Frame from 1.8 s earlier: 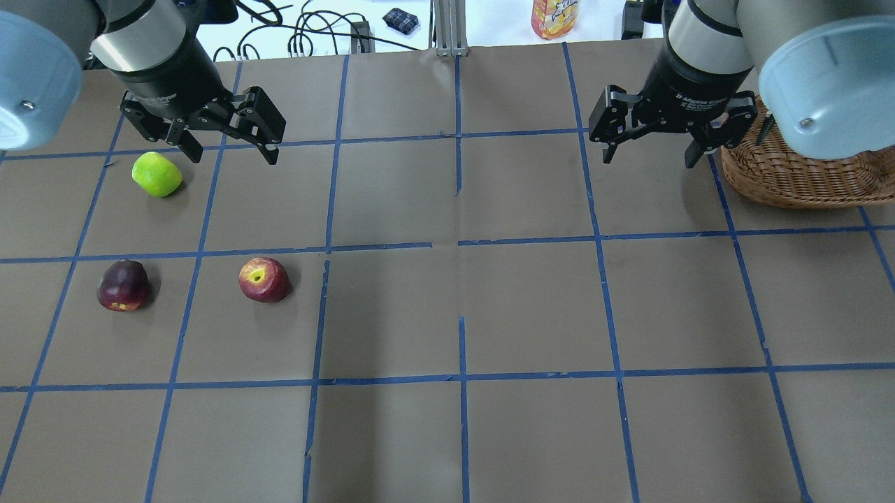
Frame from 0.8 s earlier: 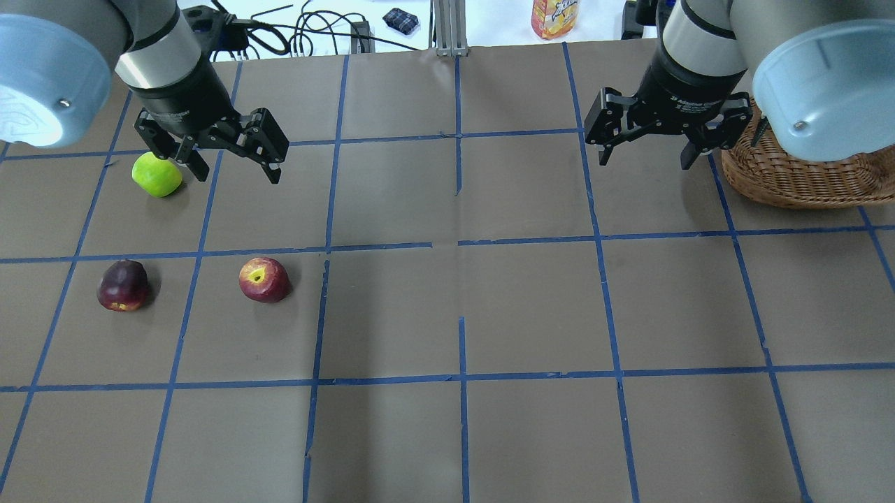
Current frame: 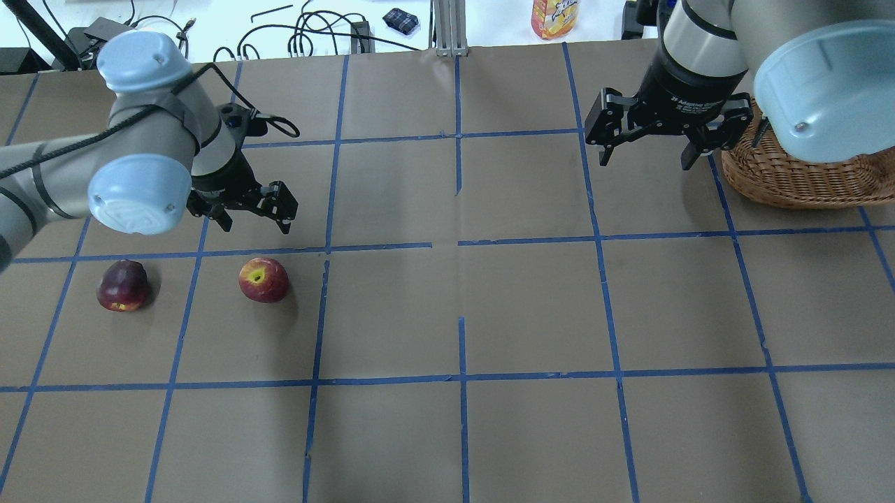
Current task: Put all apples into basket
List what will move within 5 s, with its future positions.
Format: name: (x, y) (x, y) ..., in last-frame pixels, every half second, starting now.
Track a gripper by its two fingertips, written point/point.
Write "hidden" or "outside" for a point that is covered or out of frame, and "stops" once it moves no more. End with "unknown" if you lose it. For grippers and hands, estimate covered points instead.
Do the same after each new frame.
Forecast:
red apple: (263, 279) (263, 279) (263, 277) (286, 240) (350, 253) (415, 267) (464, 278) stops
robot's left gripper: (232, 224)/(285, 226) (240, 260)/(289, 263) (241, 288)/(287, 290) (270, 249)/(310, 251) (398, 260)/(440, 255) (442, 286)/(482, 278) (426, 260)/(478, 256) (275, 220)/(327, 229) (120, 225)/(170, 241) (88, 255)/(132, 268) (102, 259)/(144, 268)
robot's right gripper: (605, 160)/(680, 164) (605, 160)/(680, 164) (605, 160)/(680, 164) (605, 160)/(680, 164) (605, 160)/(680, 164) (606, 159)/(681, 164) (605, 163)/(680, 168) (594, 187)/(664, 193) (490, 219)/(548, 227) (435, 257)/(486, 266) (440, 280)/(489, 288)

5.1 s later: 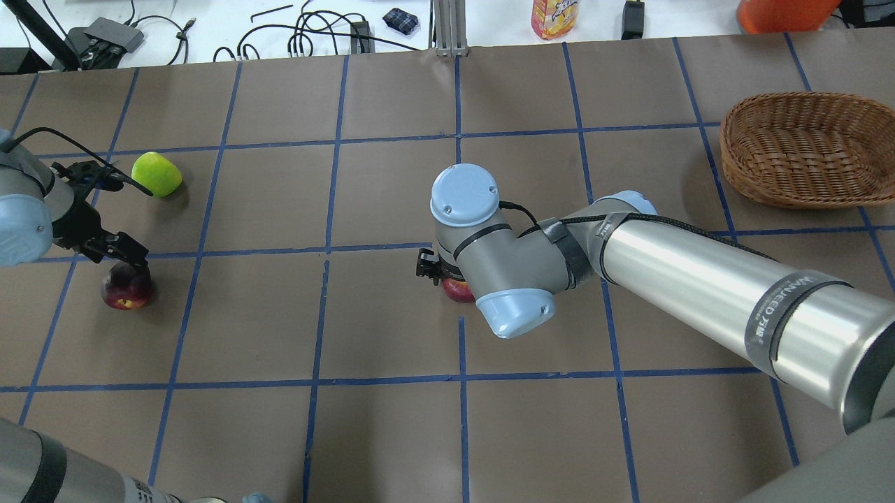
red apple: (463, 279) (464, 273) (560, 207) (739, 138) (817, 136) (887, 135) (873, 146) (870, 148) (870, 148) (870, 148) hidden
dark purple apple: (126, 285) (121, 286) (126, 291) (126, 293) (235, 256) (347, 222) (453, 248) (492, 253) stops
robot's left gripper: (103, 259)/(145, 268) (104, 257)/(147, 264) (114, 278)/(155, 283) (118, 291)/(154, 294) (159, 259)/(195, 263) (332, 220)/(374, 219) (453, 249)/(496, 244) (469, 257)/(517, 251) (395, 212)/(444, 202) (258, 180)/(302, 181) (174, 153)/(213, 169)
robot's right gripper: (440, 281)/(489, 289) (445, 276)/(486, 280) (532, 212)/(575, 213) (707, 143)/(751, 143) (816, 125)/(853, 121) (870, 131)/outside (872, 130)/outside (862, 120)/outside (804, 93)/(853, 89) (668, 99)/(725, 100) (527, 148)/(586, 158)

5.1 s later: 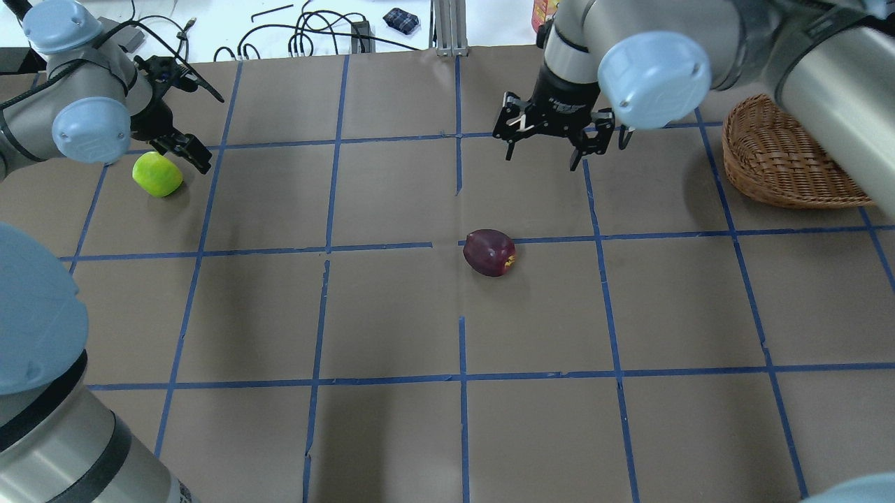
dark purple apple: (489, 253) (489, 253) (489, 253) (486, 256) (483, 261) (491, 247) (544, 214) (712, 163) (818, 146) (819, 154) (821, 158)
green apple: (157, 173) (157, 173) (157, 173) (157, 173) (158, 176) (158, 176) (164, 174) (210, 176) (361, 208) (453, 239) (489, 261)
robot's left gripper: (168, 152)/(206, 169) (146, 150)/(179, 172) (134, 155)/(165, 176) (138, 154)/(169, 175) (147, 163)/(177, 182) (159, 171)/(187, 189) (157, 171)/(183, 185) (208, 171)/(241, 182) (350, 205)/(394, 208) (445, 237)/(491, 233) (467, 260)/(512, 253)
robot's right gripper: (513, 157)/(571, 167) (479, 221)/(532, 226) (472, 245)/(524, 246) (465, 257)/(512, 243) (461, 277)/(504, 254) (467, 282)/(504, 260) (512, 229)/(551, 213) (694, 178)/(740, 176) (796, 159)/(840, 156) (814, 155)/(862, 149) (803, 148)/(854, 140)

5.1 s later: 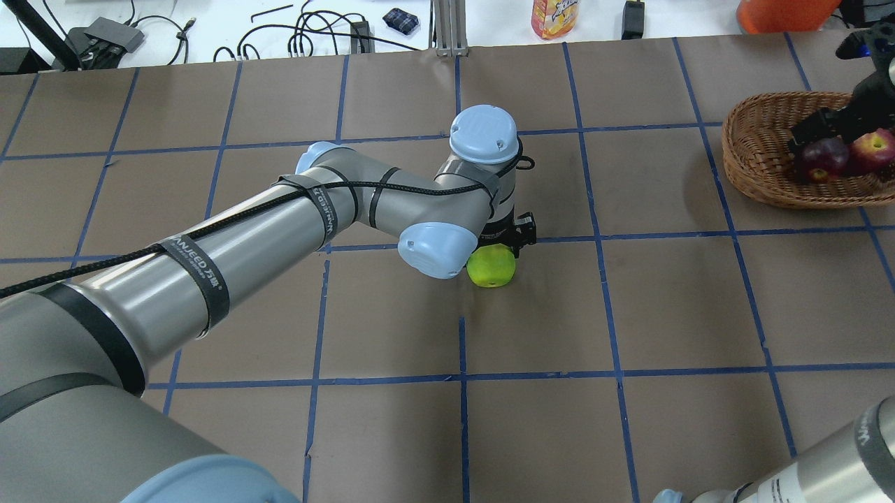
green apple: (491, 264) (484, 263) (481, 264) (480, 264) (480, 264) (480, 264) (482, 265) (496, 246) (582, 191) (729, 151) (788, 132)
robot's left gripper: (466, 262)/(512, 253) (438, 230)/(487, 221) (340, 197)/(392, 194) (273, 186)/(329, 189) (247, 170)/(309, 176) (227, 167)/(292, 174) (207, 178)/(280, 182) (240, 213)/(313, 212) (264, 233)/(333, 220) (199, 190)/(280, 184) (188, 140)/(261, 140)
robot's right gripper: (791, 146)/(841, 138) (683, 169)/(735, 165) (592, 201)/(646, 205) (527, 206)/(581, 217) (455, 234)/(508, 242) (453, 251)/(504, 249) (460, 262)/(510, 259) (467, 258)/(511, 253) (559, 189)/(606, 191) (704, 147)/(750, 144) (761, 134)/(804, 126)

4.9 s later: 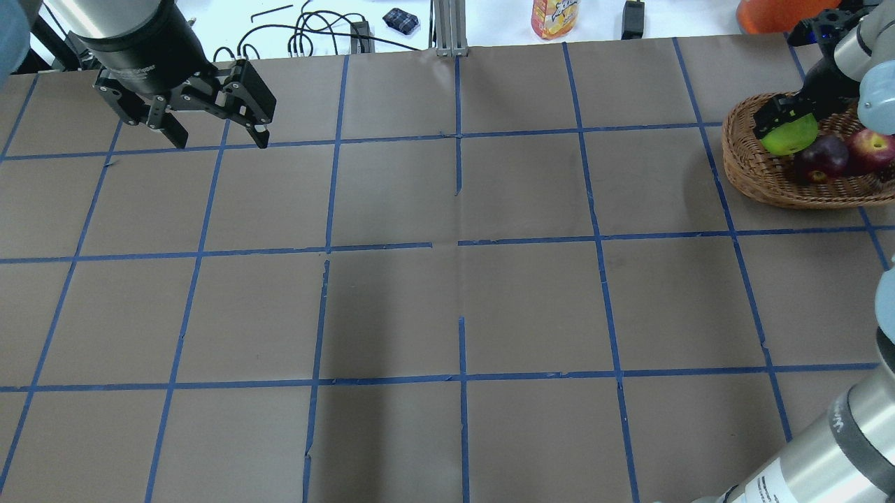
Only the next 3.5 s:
green apple: (789, 131) (784, 135) (780, 138) (768, 147) stops
robot's left gripper: (190, 144)/(264, 143) (195, 138)/(262, 139) (202, 163)/(266, 166) (184, 151)/(253, 155) (157, 118)/(231, 123) (183, 108)/(254, 109) (181, 105)/(252, 107) (198, 119)/(264, 120)
robot's right gripper: (760, 133)/(803, 125) (763, 138)/(811, 128) (748, 125)/(801, 117) (651, 126)/(714, 122) (608, 139)/(683, 135) (603, 116)/(679, 111) stops

